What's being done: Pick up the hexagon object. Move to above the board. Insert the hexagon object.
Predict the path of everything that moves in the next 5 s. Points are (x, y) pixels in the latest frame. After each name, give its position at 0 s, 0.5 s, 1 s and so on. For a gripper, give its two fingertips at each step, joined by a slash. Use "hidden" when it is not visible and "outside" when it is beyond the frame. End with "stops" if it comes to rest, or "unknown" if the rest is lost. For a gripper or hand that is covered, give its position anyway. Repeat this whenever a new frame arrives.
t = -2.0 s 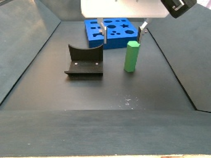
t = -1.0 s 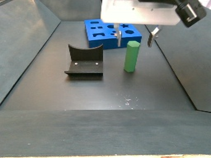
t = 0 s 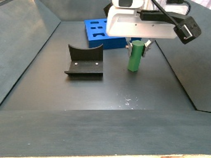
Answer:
green hexagonal peg: (136, 56) (135, 56) (136, 57) (146, 45) (157, 29) (166, 13) (175, 1) hidden hidden hidden hidden
gripper: (130, 55)/(141, 56) (129, 56)/(140, 56) (130, 57)/(141, 57) (142, 43)/(153, 43) (153, 27)/(164, 27) (163, 7)/(175, 8) outside outside outside stops

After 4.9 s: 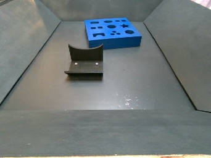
green hexagonal peg: hidden hidden hidden hidden hidden hidden hidden hidden (116, 0) (122, 5) (121, 18)
gripper: outside outside outside outside outside outside outside outside outside (118, 4)/(126, 3) (118, 17)/(126, 16)

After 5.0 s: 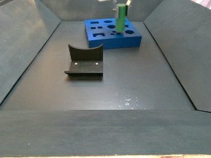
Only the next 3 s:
green hexagonal peg: (121, 18) (126, 19) (130, 20) (132, 20) (130, 27) (128, 31) (128, 31)
gripper: (118, 17)/(126, 16) (130, 19)/(138, 17) (127, 19)/(135, 18) (128, 21)/(136, 19) (126, 27)/(134, 25) (125, 31)/(133, 30) (124, 32)/(132, 30)

